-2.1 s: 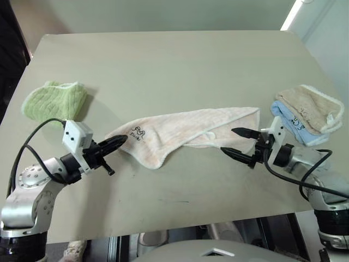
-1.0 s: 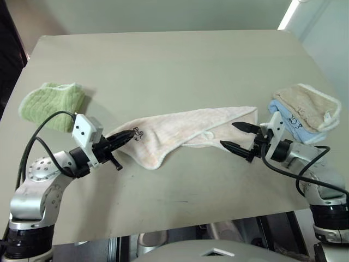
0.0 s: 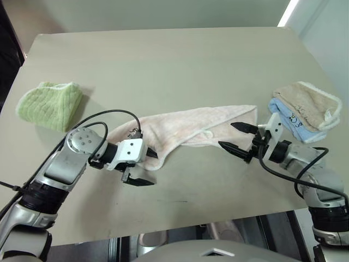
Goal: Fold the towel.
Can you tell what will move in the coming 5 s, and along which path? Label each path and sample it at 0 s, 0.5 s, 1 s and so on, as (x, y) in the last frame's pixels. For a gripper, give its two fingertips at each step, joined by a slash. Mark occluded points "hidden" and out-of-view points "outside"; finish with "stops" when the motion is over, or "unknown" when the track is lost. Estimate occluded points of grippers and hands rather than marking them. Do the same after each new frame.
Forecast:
pale pink towel: (183, 132) (182, 131) (180, 130) (178, 130) (177, 130) (177, 131) (175, 109) (173, 77) (173, 100) (170, 125) (166, 120)
left gripper: (158, 158)/(155, 184) (150, 158)/(147, 177) (140, 158)/(139, 169) (131, 159)/(131, 162) (128, 160)/(129, 164) (128, 160)/(129, 163) (111, 106)/(112, 109) (82, 46)/(84, 48) (83, 95)/(84, 97) (83, 118)/(84, 120) (78, 106)/(79, 108)
right gripper: (231, 124)/(218, 142) (235, 118)/(222, 136) (241, 111)/(227, 131) (247, 105)/(233, 125) (258, 98)/(247, 120) (253, 104)/(249, 117) (259, 88)/(259, 91) (275, 63)/(274, 66) (269, 105)/(267, 108) (260, 131)/(256, 136) (261, 115)/(257, 120)

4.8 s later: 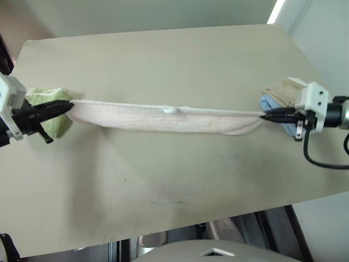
pale pink towel: (165, 117) (168, 123) (167, 124) (167, 122) (166, 120) (158, 114) (155, 112) (158, 114) (161, 115) stops
left gripper: (73, 103)/(74, 105) (86, 111)/(87, 113) (91, 120)/(93, 124) (96, 107)/(101, 112) (88, 93)/(105, 108) (68, 81)/(91, 91) (66, 79)/(89, 88) (82, 84)/(101, 100) (97, 89)/(112, 112) (112, 92)/(125, 117) (124, 94)/(135, 118)
right gripper: (264, 112)/(260, 117) (257, 120)/(254, 125) (253, 125)/(250, 130) (246, 116)/(243, 121) (246, 104)/(242, 118) (253, 97)/(245, 116) (252, 99)/(245, 117) (242, 110)/(240, 123) (232, 121)/(235, 128) (230, 130)/(236, 136) (223, 130)/(232, 141)

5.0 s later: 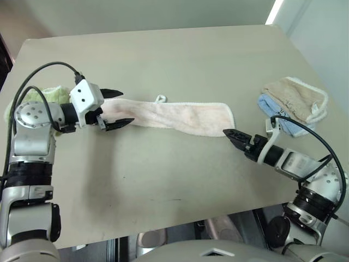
pale pink towel: (161, 116) (161, 115) (173, 117) (175, 117) (175, 117) (173, 118) (172, 118) (173, 119) (174, 119) (177, 118) (181, 117)
left gripper: (124, 94)/(135, 118) (125, 93)/(136, 117) (127, 93)/(138, 117) (132, 92)/(143, 117) (136, 91)/(147, 116) (136, 91)/(148, 116) (131, 102)/(147, 115) (134, 124)/(138, 132) (124, 116)/(125, 126) (130, 107)/(130, 125) (143, 115)/(144, 120)
right gripper: (223, 130)/(232, 141) (220, 115)/(228, 132) (248, 117)/(251, 123) (226, 108)/(229, 112) (204, 102)/(204, 107) (204, 89)/(191, 103) (211, 102)/(206, 106) (208, 113)/(207, 115) (212, 75)/(211, 77) (217, 59)/(216, 61) (218, 69)/(217, 71)

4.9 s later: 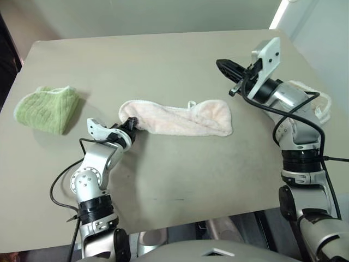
pale pink towel: (178, 118) (193, 114) (205, 114) (212, 122) (214, 123) (215, 123) (215, 123) (215, 123) (220, 124) (224, 122) (171, 88)
left gripper: (135, 118)/(136, 122) (175, 106)/(176, 109) (208, 105)/(211, 109) (216, 106)/(226, 116) (208, 91)/(219, 100) (208, 109)/(209, 111) (201, 108)/(202, 111) (195, 107)/(194, 110) (211, 119)/(209, 122) (216, 119)/(214, 121) (165, 84)/(165, 86)
right gripper: (217, 60)/(216, 62) (221, 103)/(220, 105) (229, 133)/(228, 135) (241, 129)/(240, 131) (232, 115)/(230, 117) (219, 112)/(218, 114) (229, 102)/(222, 109) (239, 92)/(227, 104) (241, 87)/(224, 105) (242, 85)/(225, 103) (245, 83)/(227, 100)

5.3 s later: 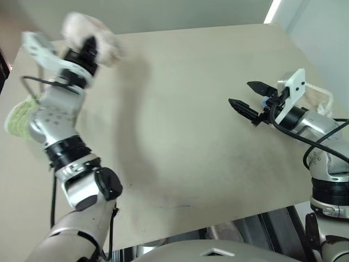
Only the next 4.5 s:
pale pink towel: (92, 39) (66, 36) (37, 48) (23, 97) (23, 97) (23, 98) (24, 101) (25, 104) (27, 103) (30, 103)
left gripper: (93, 36)/(95, 40) (57, 27)/(58, 32) (24, 41)/(26, 46) (5, 104)/(8, 107) (4, 103)/(7, 107) (4, 102)/(7, 107) (9, 99)/(12, 111) (13, 95)/(15, 115) (23, 105)/(26, 121) (40, 121)/(41, 131)
right gripper: (247, 83)/(228, 99) (243, 82)/(225, 98) (241, 83)/(224, 100) (239, 84)/(222, 100) (239, 84)/(222, 101) (239, 84)/(222, 101) (236, 84)/(220, 102) (234, 85)/(219, 103) (231, 86)/(216, 103) (227, 87)/(213, 105)

